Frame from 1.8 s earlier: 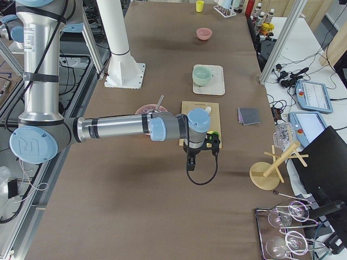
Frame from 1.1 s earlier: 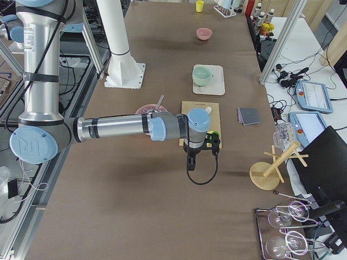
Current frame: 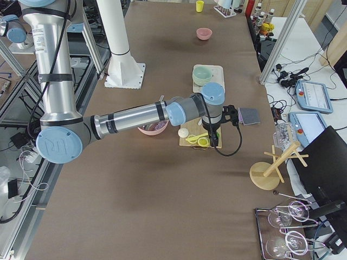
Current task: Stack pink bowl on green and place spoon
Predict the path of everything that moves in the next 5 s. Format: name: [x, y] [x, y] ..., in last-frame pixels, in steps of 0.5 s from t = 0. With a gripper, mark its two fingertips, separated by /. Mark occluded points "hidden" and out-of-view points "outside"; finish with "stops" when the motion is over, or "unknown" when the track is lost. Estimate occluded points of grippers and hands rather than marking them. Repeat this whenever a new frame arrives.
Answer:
small pink bowl: [204, 34] [204, 34] [204, 34] [204, 34] [204, 34] [204, 34] [204, 34] [208, 34] [213, 34] [210, 46] [208, 58]
robot's left gripper: outside outside [207, 2]/[204, 5] [207, 16]/[206, 19] [206, 24]/[205, 28] [204, 29]/[204, 30] [203, 30]/[203, 31] [204, 30]/[204, 30] [211, 30]/[211, 30] [208, 38]/[208, 38] [202, 52]/[202, 52]

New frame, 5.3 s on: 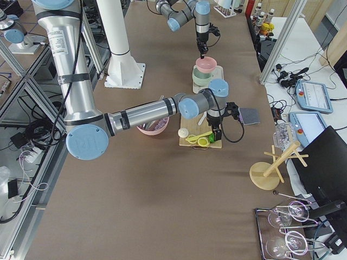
small pink bowl: [206, 64] [204, 68] [204, 71] stops
robot's left gripper: [200, 59]/[201, 59] [199, 63]/[199, 63] [199, 66]/[199, 66] [199, 67]/[199, 67] [198, 67]/[199, 67] [198, 66]/[198, 67] [198, 56]/[199, 61] [201, 33]/[202, 38] [204, 9]/[201, 14] outside/[196, 3] outside/[195, 3]
robot's right gripper: [210, 126]/[215, 140] [210, 126]/[215, 140] [210, 126]/[215, 140] [210, 126]/[215, 140] [210, 126]/[215, 140] [210, 126]/[215, 140] [210, 125]/[215, 139] [211, 118]/[216, 131] [210, 107]/[215, 119] [202, 106]/[211, 114] [199, 113]/[209, 119]

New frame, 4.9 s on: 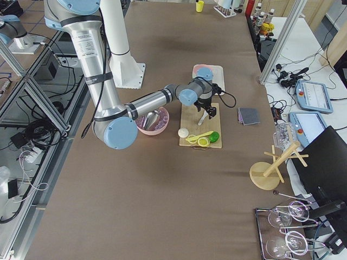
white spoon: [205, 115] [205, 115] [205, 115] [205, 115] [205, 111] [208, 103] [210, 96] [204, 81] [199, 68] [199, 70] [199, 71]
robot's right gripper: [199, 112]/[210, 118] [196, 115]/[205, 120] [198, 117]/[203, 120] [198, 118]/[203, 121] [199, 119]/[202, 121] [202, 115]/[204, 117] [204, 99]/[206, 101] [199, 74]/[200, 76] [193, 68]/[194, 70] [193, 70]/[194, 71] [195, 67]/[197, 74]

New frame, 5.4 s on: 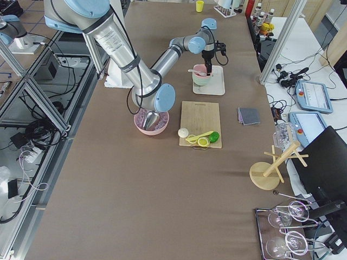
robot's left gripper: outside/[191, 1] outside outside stops
robot's right gripper: [206, 67]/[208, 76] [223, 84]/[226, 94] [222, 120]/[226, 134] [199, 161]/[200, 178] [178, 167]/[177, 186] [176, 166]/[174, 185] stops

